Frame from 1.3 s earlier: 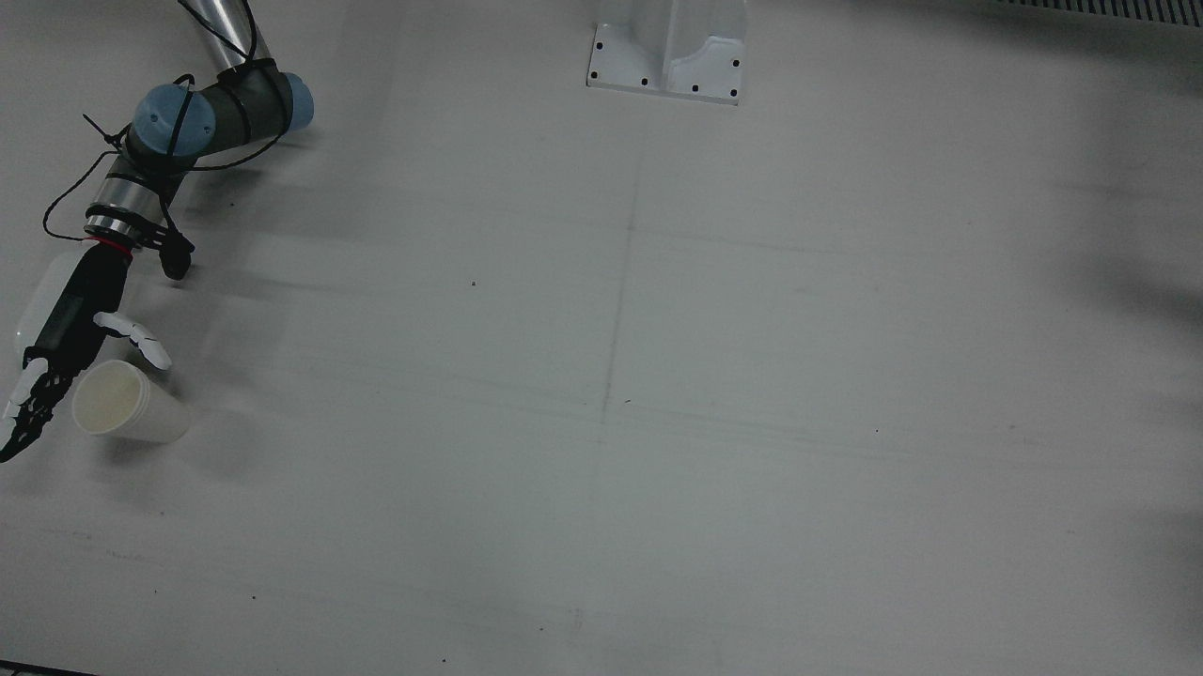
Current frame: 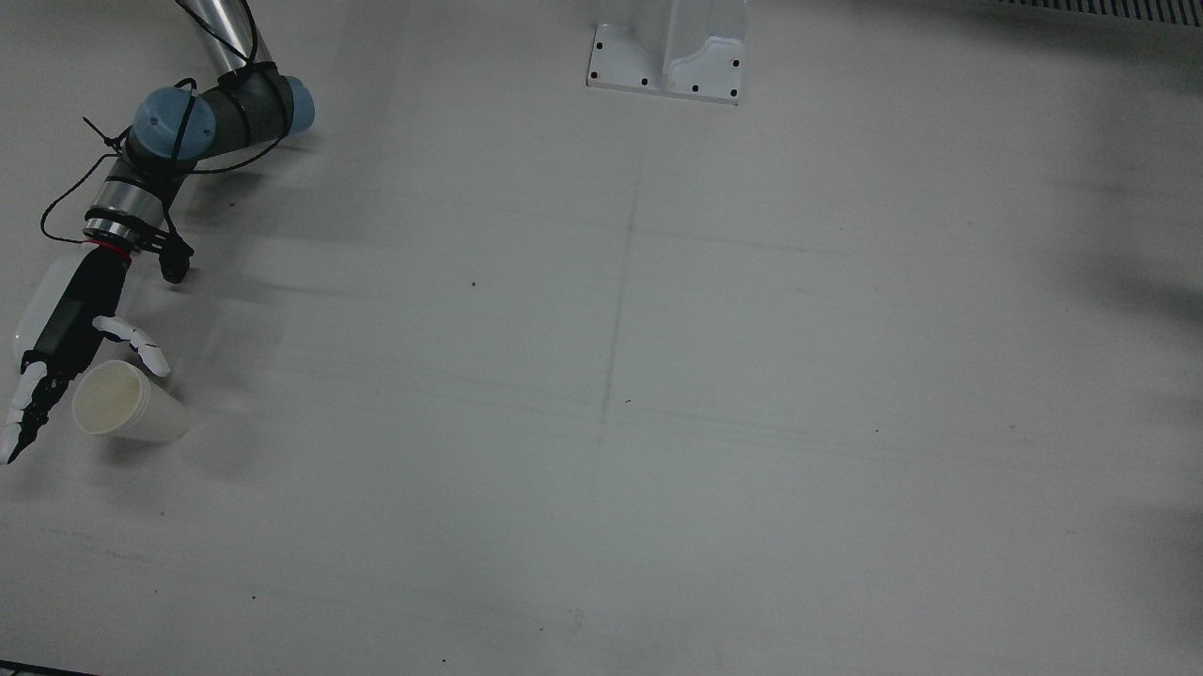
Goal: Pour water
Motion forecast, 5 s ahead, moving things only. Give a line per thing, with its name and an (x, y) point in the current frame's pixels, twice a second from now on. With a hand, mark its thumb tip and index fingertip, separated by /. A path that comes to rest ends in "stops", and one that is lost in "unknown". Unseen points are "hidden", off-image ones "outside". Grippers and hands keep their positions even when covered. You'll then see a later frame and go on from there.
white paper cup: (128, 404) (123, 406) (126, 407) (132, 407) (142, 400) (152, 392) (150, 388) (145, 383) (144, 348) (143, 310) (169, 275)
left robot hand: (165, 372)/(4, 460) (147, 378)/(0, 436) (157, 385)/(0, 460) (185, 387)/(58, 490) (199, 383)/(105, 472) (213, 378)/(153, 455) (215, 367)/(161, 444) (214, 352)/(155, 435) (236, 317)/(146, 400) (259, 279)/(137, 363) (301, 247)/(158, 330)

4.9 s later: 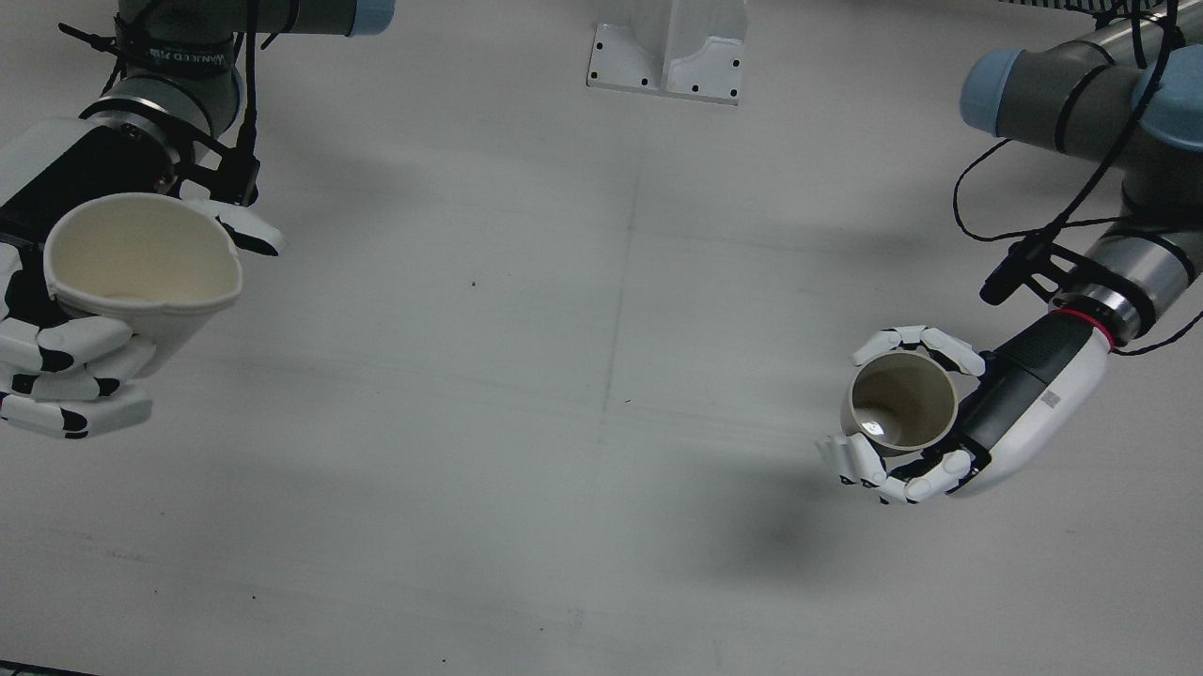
white paper cup: (143, 278) (297, 259) (450, 240) (491, 232) (485, 228) (465, 236) (386, 292) (306, 348) (252, 393) (284, 403) (307, 410)
grey-beige cup: (899, 402) (777, 353) (655, 303) (619, 289) (616, 288) (645, 299) (796, 360) (947, 421) (1064, 468) hidden hidden
left robot hand: (278, 248)/(130, 332) (411, 241)/(292, 320) (545, 235)/(454, 308) (576, 233)/(506, 303) (567, 234)/(514, 300) (531, 235)/(486, 300) (386, 236)/(310, 307) (241, 238)/(135, 314) (120, 237)/(0, 318) (78, 230)/(0, 313) (49, 230)/(0, 313)
right robot hand: (857, 359)/(853, 441) (749, 304)/(730, 387) (640, 250)/(607, 333) (607, 234)/(569, 316) (605, 232)/(566, 315) (631, 244)/(596, 327) (767, 308)/(755, 393) (903, 371)/(915, 460) (1008, 421)/(1038, 511) outside outside

